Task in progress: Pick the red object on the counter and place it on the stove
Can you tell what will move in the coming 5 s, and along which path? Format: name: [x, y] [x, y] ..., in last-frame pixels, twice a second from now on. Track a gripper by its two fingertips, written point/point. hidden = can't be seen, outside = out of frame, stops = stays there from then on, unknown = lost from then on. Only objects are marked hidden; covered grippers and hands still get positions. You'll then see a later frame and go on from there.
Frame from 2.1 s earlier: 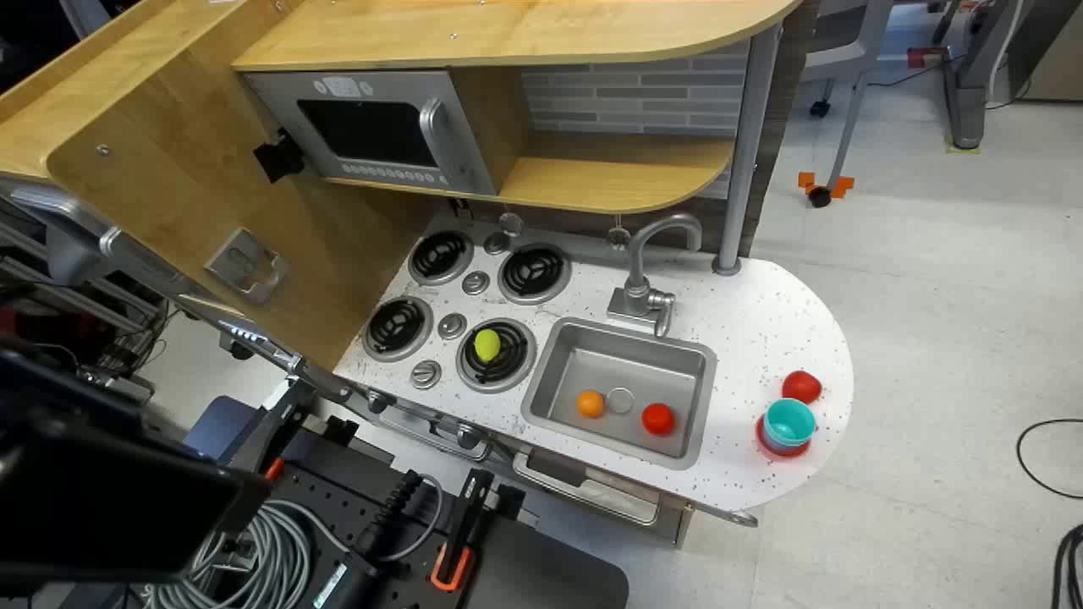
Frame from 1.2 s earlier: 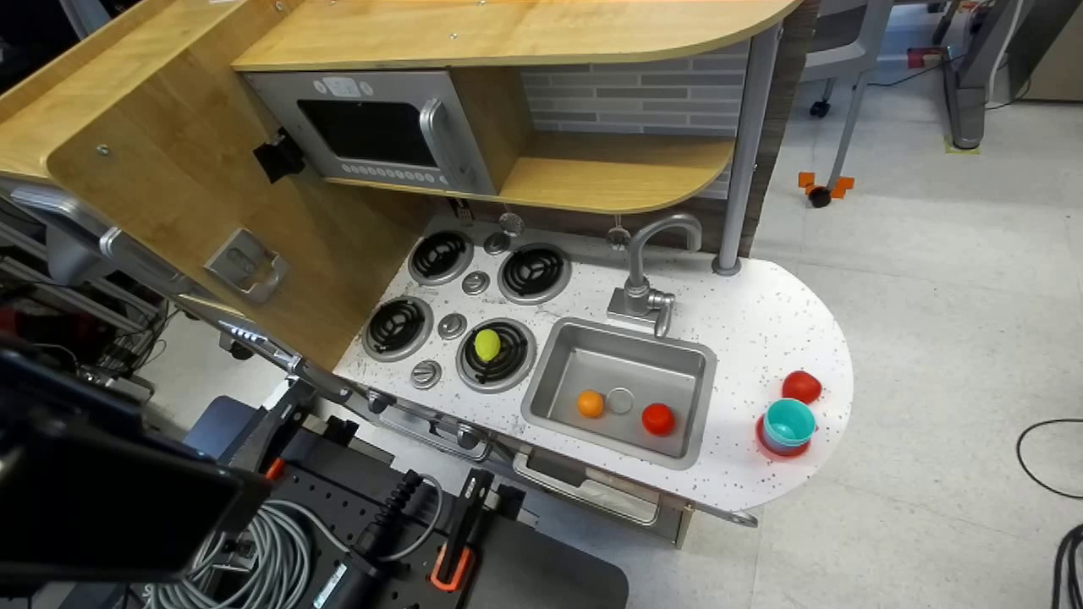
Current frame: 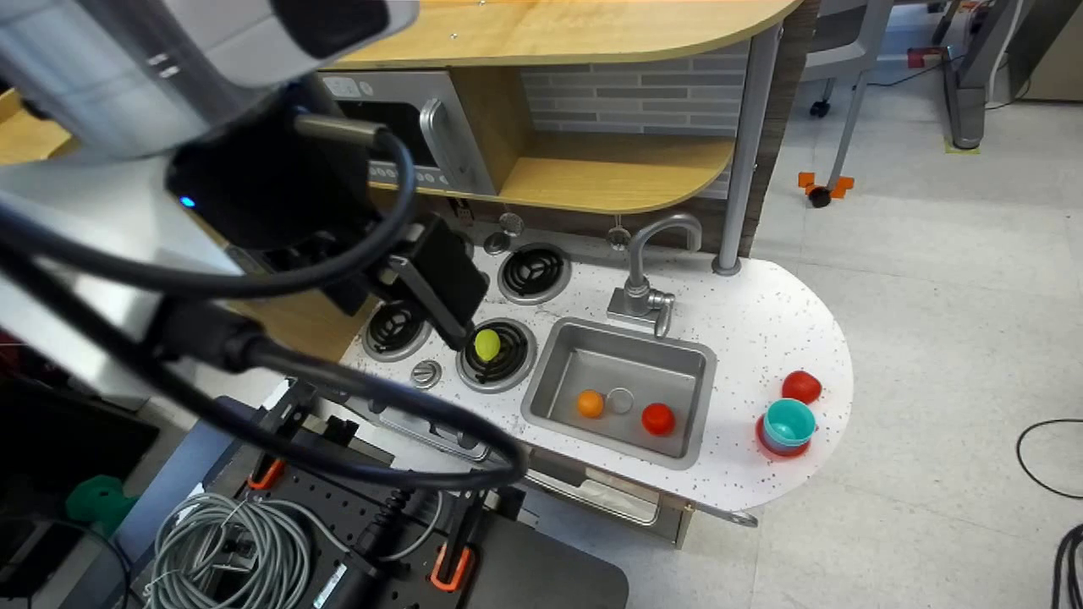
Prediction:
gripper: [464, 337]/[367, 308] [600, 344]/[499, 317] [757, 389]/[645, 357] [841, 400]/[735, 365] [868, 384]/[772, 354] [838, 376]/[758, 346] [821, 377]/[749, 346] [811, 391]/[743, 360] [822, 400]/[755, 366] [809, 397]/[770, 377] [801, 389]/[769, 374]

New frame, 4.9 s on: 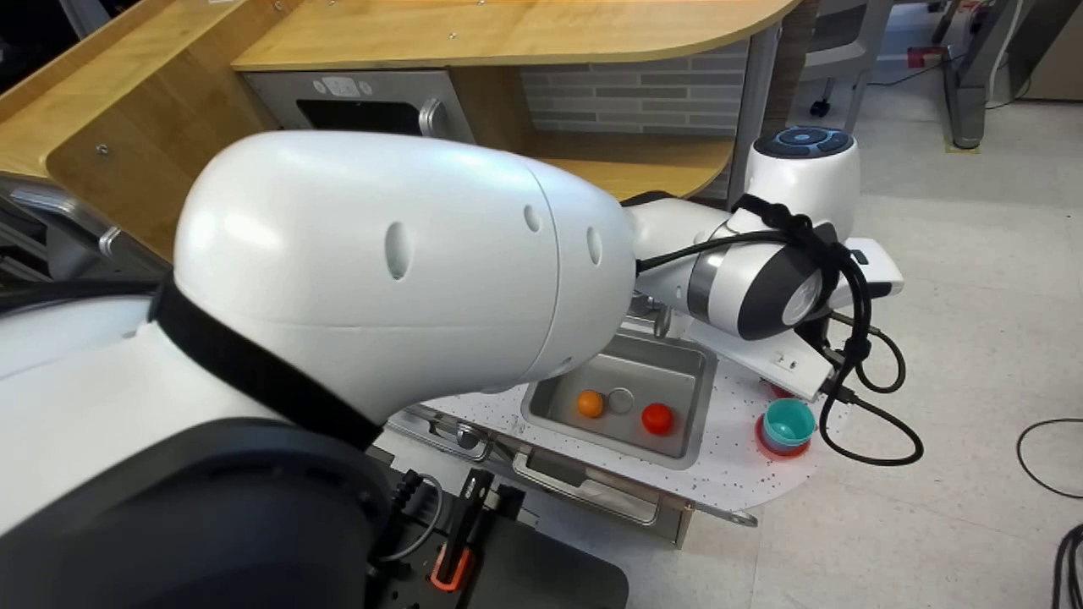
red toy fruit: [787, 382] hidden hidden hidden hidden [472, 337] [437, 309] [430, 293] [409, 314] stops
gripper: [804, 392]/[772, 376] [804, 353]/[770, 341] [874, 367]/[831, 352] [819, 340]/[775, 329] [653, 355]/[617, 348] [512, 345]/[478, 346] [448, 304]/[420, 316] [447, 286]/[426, 305] [423, 306]/[406, 326] [419, 316]/[404, 336] [415, 305]/[407, 326]

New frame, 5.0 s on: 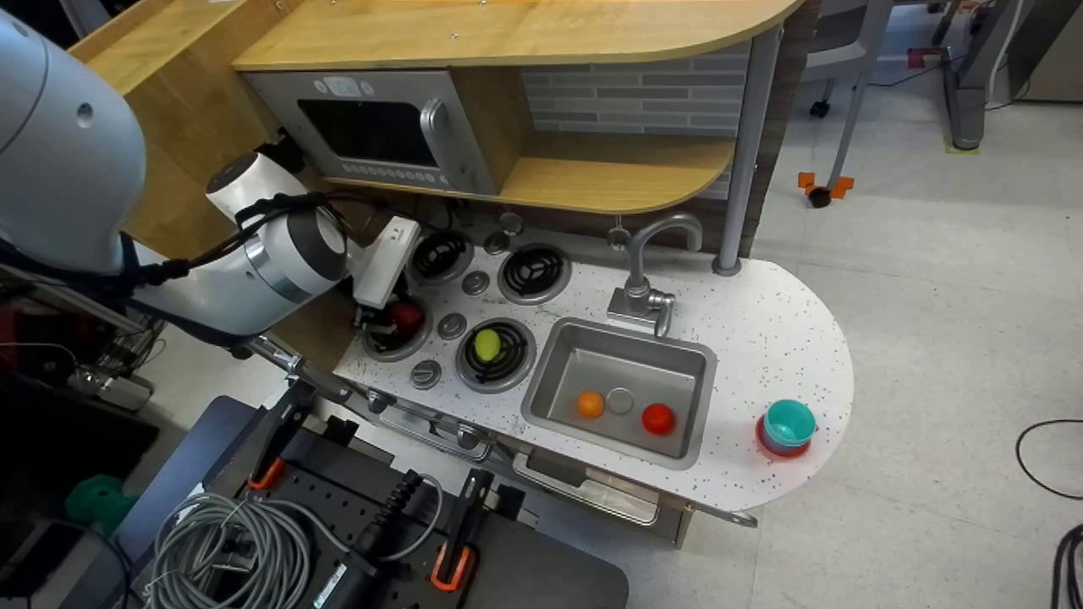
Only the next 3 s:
gripper: [415, 305]/[407, 326] [408, 307]/[400, 328] [406, 311]/[393, 345] [424, 301]/[400, 344] [452, 310]/[411, 349] [469, 322]/[410, 348] [467, 332]/[390, 331]

